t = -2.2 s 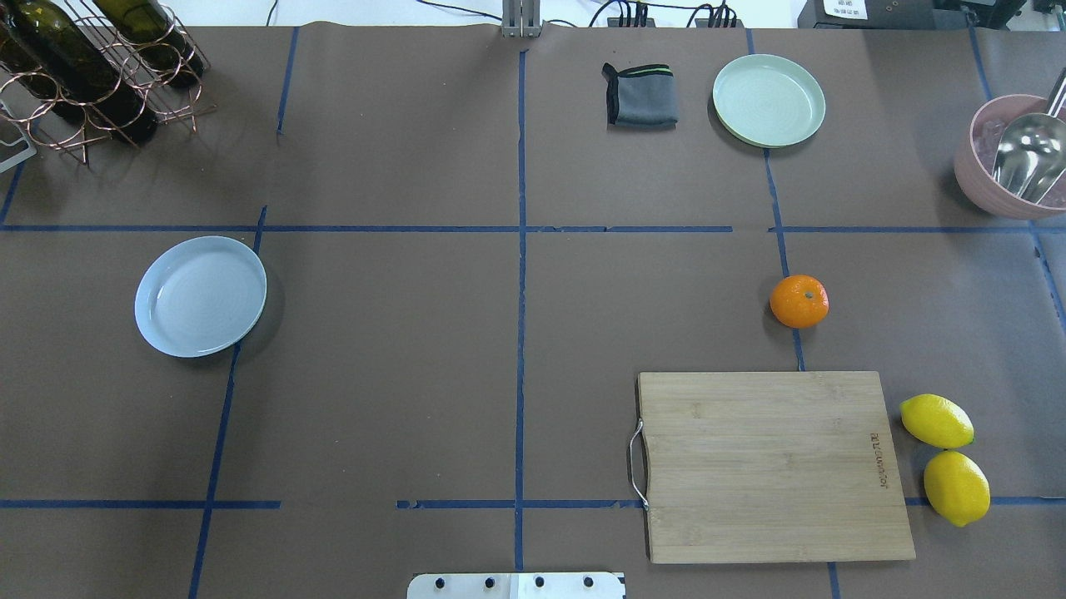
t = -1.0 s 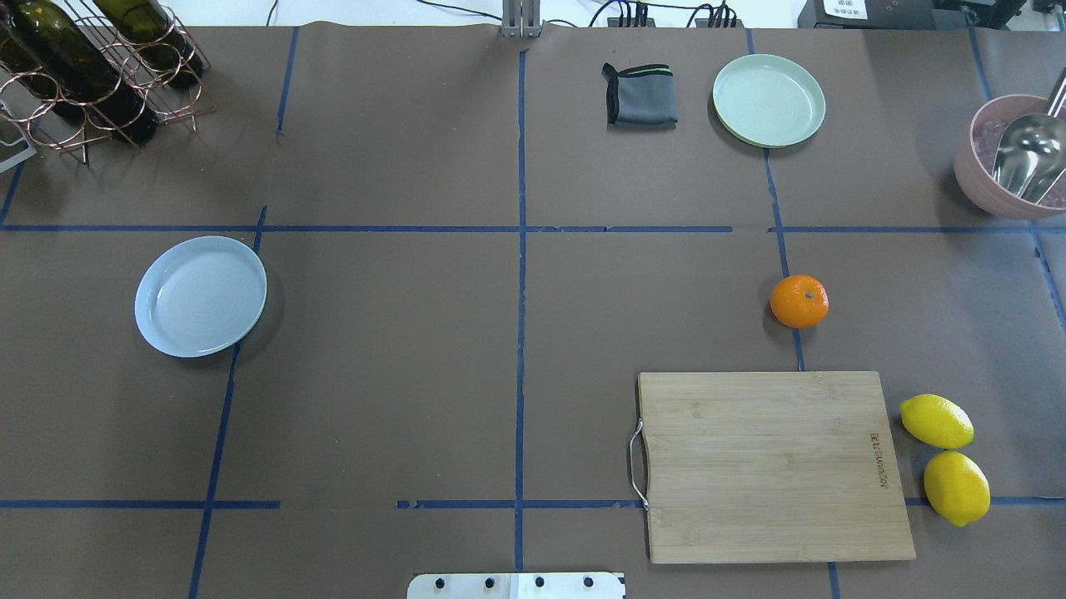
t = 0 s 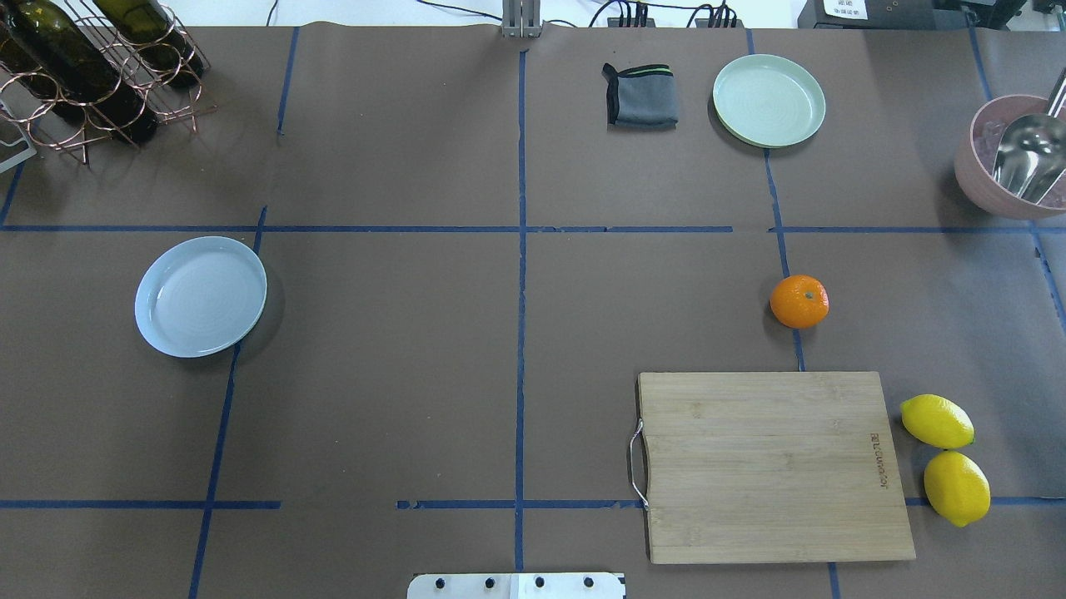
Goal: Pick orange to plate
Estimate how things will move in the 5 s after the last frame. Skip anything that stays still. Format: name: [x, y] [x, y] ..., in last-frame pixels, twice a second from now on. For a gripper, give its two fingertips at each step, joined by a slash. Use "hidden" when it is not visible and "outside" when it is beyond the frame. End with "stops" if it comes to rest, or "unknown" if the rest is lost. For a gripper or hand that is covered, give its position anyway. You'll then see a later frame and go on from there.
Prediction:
light blue plate: [200, 296] [200, 296] [200, 296] [200, 296] [210, 294] [221, 292] [272, 275] [396, 246] [498, 262] [520, 277] [521, 285]
robot's left gripper: outside [32, 222]/[89, 235] [100, 267]/[137, 267] [115, 281]/[152, 282] [130, 286]/[157, 287] [161, 281]/[163, 281] [211, 267]/[212, 267] [338, 236]/[340, 235] [444, 260]/[445, 260] [462, 274]/[464, 274] [453, 282]/[474, 281]

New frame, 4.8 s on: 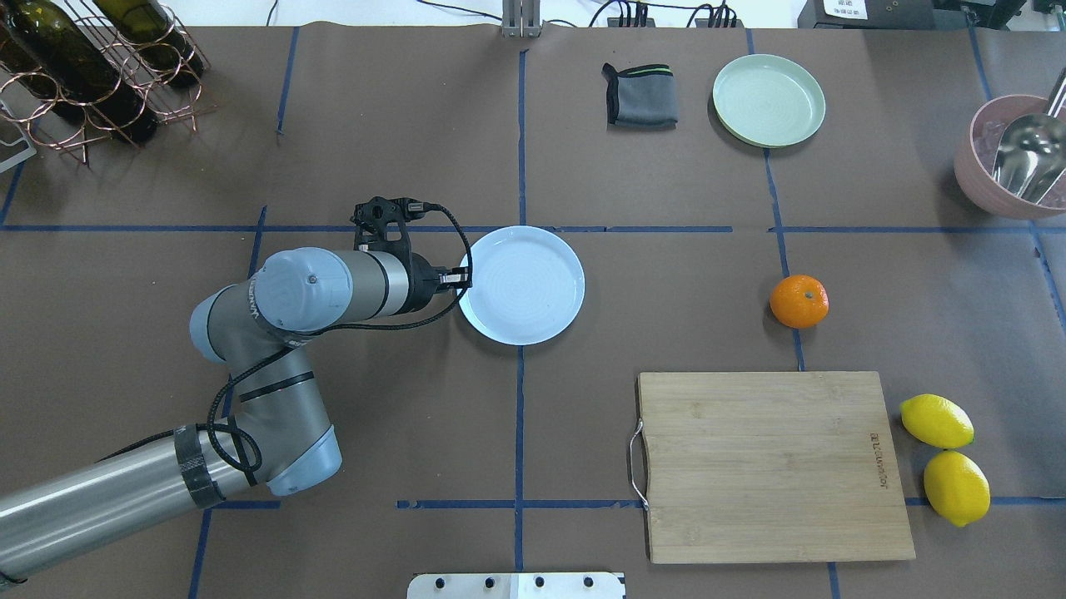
orange: [799, 301] [799, 301] [799, 301] [799, 301] [799, 301] [799, 301] [799, 301] [799, 301] [799, 301] [799, 301] [763, 284]
robot's left gripper: [461, 279]/[465, 279] [433, 276]/[479, 274] [292, 214]/[352, 230] [37, 174]/[103, 190] outside outside outside stops
robot's right gripper: outside outside outside [1000, 185]/[1057, 167] [888, 156]/[948, 143] [807, 196]/[871, 182] [788, 264]/[848, 252] [781, 299]/[841, 286] [781, 309]/[840, 296] [779, 314]/[837, 301] [748, 297]/[796, 285]

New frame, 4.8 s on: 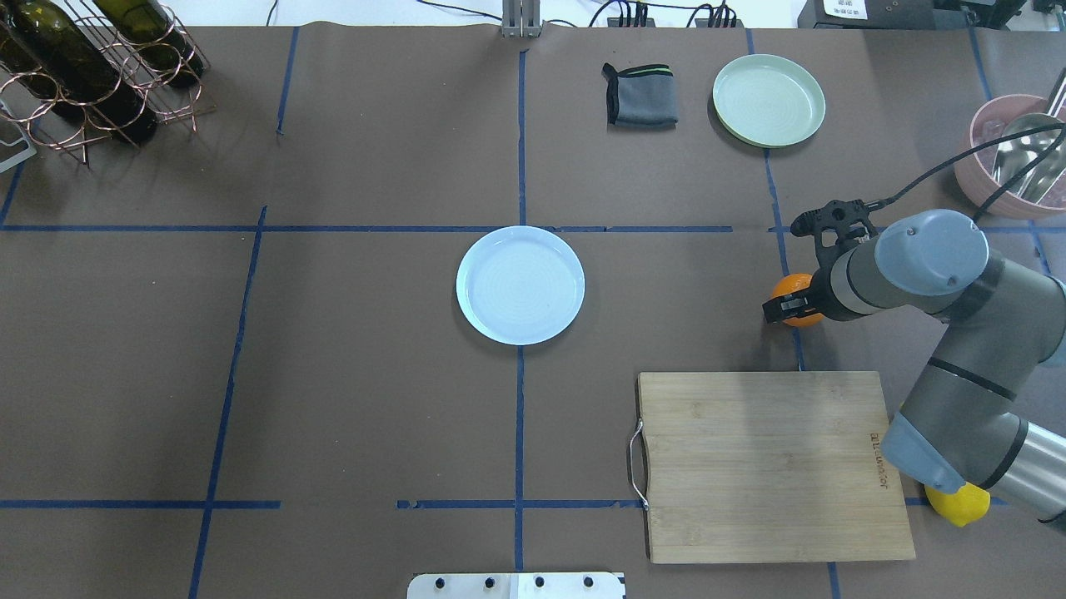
orange: [799, 299] [714, 263] [652, 265] [591, 271] [531, 277] stops
robot's right gripper: [772, 310]/[823, 297] [693, 273]/[743, 264] [576, 259]/[628, 258] [506, 273]/[554, 274] [504, 286]/[553, 287] [498, 263]/[557, 264] [607, 196]/[670, 191] [858, 157]/[917, 132] outside outside outside

